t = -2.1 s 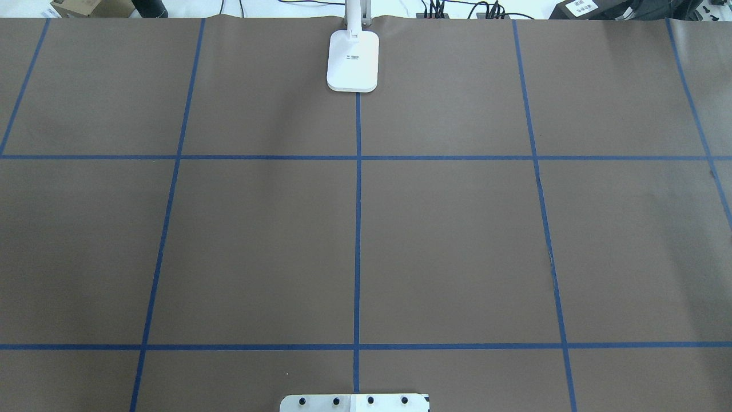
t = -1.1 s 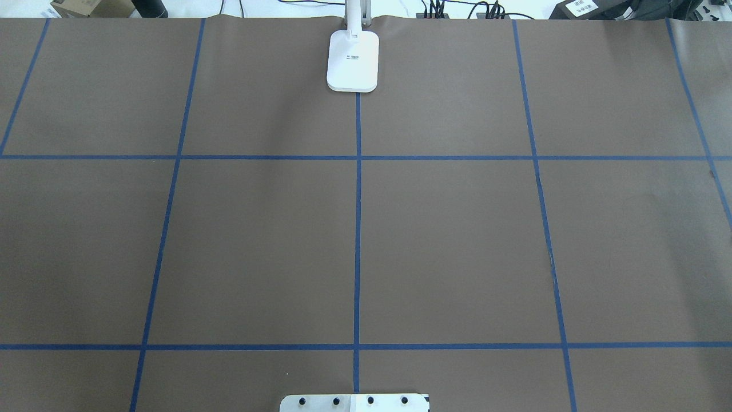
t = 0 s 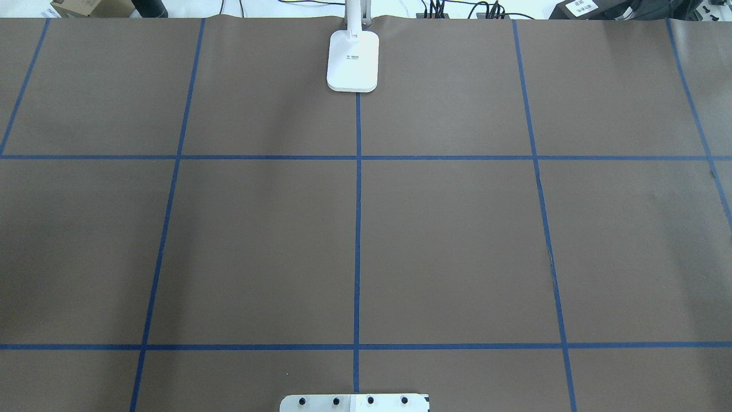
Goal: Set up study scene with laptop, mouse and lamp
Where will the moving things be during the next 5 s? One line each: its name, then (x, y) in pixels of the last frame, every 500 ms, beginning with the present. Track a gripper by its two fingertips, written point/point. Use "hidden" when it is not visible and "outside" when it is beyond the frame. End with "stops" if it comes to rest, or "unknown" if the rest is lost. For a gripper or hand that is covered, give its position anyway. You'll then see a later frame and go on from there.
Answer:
open grey laptop: hidden hidden hidden (3, 275) (66, 208) (137, 192) (197, 237) (225, 248) (242, 230) (245, 226) (247, 221)
robot's left gripper: outside outside outside outside outside (54, 97)/(56, 94) (152, 158)/(154, 155) (182, 171)/(184, 168) (201, 156)/(203, 153) (207, 150)/(208, 148) (213, 145)/(214, 143)

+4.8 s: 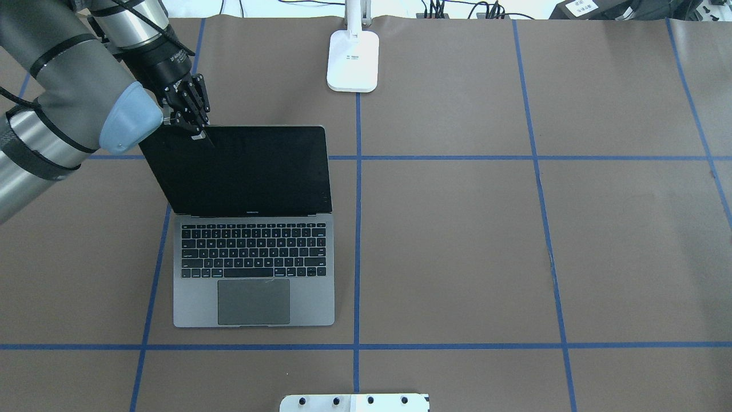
open grey laptop: (247, 223) (247, 218) (248, 213) (251, 210) (253, 203) (254, 196) (255, 193) stops
robot's left gripper: (211, 147)/(212, 145) (216, 142)/(217, 140) (218, 139)/(219, 137) (223, 135)/(224, 133) (226, 130)/(226, 128) (227, 120)/(227, 118) (227, 119)/(229, 115) (224, 125)/(232, 104) (206, 100)/(219, 65) (163, 79)/(183, 35) (115, 77)/(150, 33)

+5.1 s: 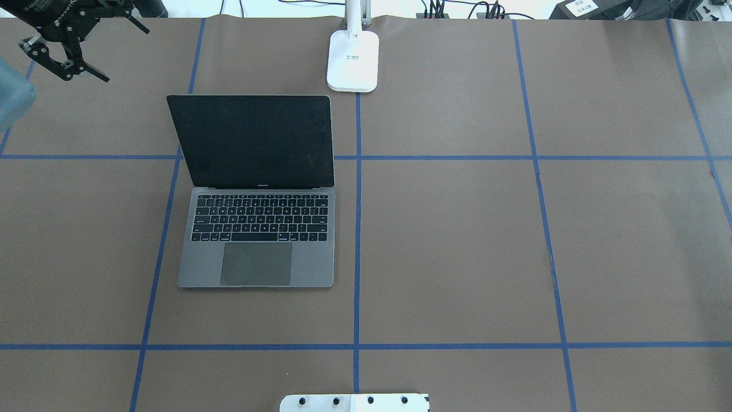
robot's left gripper: (109, 76)/(146, 33) (71, 89)/(116, 61) (45, 107)/(92, 86) (24, 115)/(73, 103) (18, 123)/(67, 115) (18, 125)/(68, 116) (19, 123)/(68, 115) (18, 120)/(68, 113) (16, 117)/(67, 110) stops

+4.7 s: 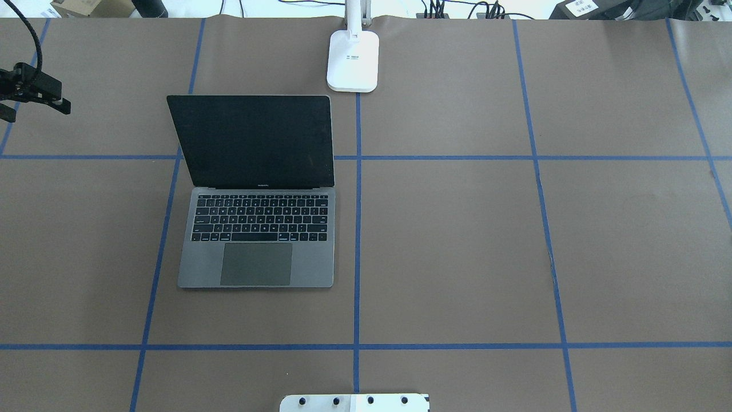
black mouse pad: hidden hidden hidden hidden hidden hidden (667, 293) (575, 265) (498, 276) (465, 264) (454, 248)
robot's left gripper: (16, 115)/(67, 109) (16, 115)/(67, 108) (16, 114)/(67, 108) (14, 118)/(65, 111) outside/(49, 129) outside/(24, 159) outside/(11, 170) outside/(9, 172) stops
robot's right gripper: outside outside outside outside outside outside (697, 264)/(697, 264) (579, 244)/(579, 244) (494, 242)/(494, 242) (453, 228)/(454, 228) (433, 215)/(433, 215)

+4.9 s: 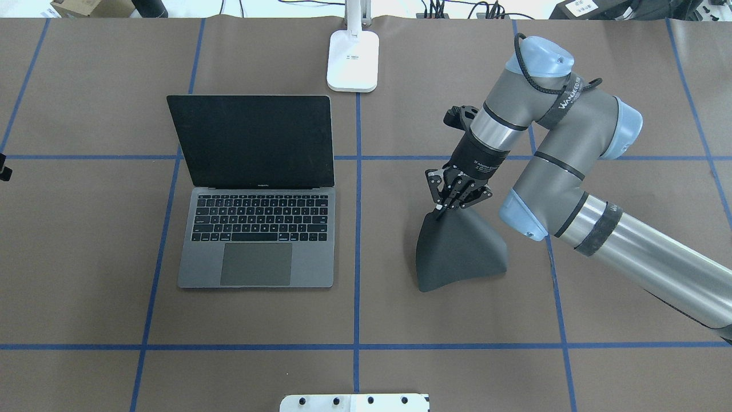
black mouse pad: (456, 248) (438, 243) (429, 240) (427, 239) (424, 237) (418, 235) (407, 233) (408, 238) (407, 241) stops
robot's right gripper: (435, 216)/(435, 216) (413, 208)/(413, 208) (400, 205)/(401, 205) (391, 202)/(391, 202) (391, 204)/(391, 204) (392, 204)/(392, 204) (379, 200)/(379, 200) (384, 206)/(384, 206) (387, 208)/(387, 208) (379, 207)/(379, 207) (376, 209)/(377, 209)

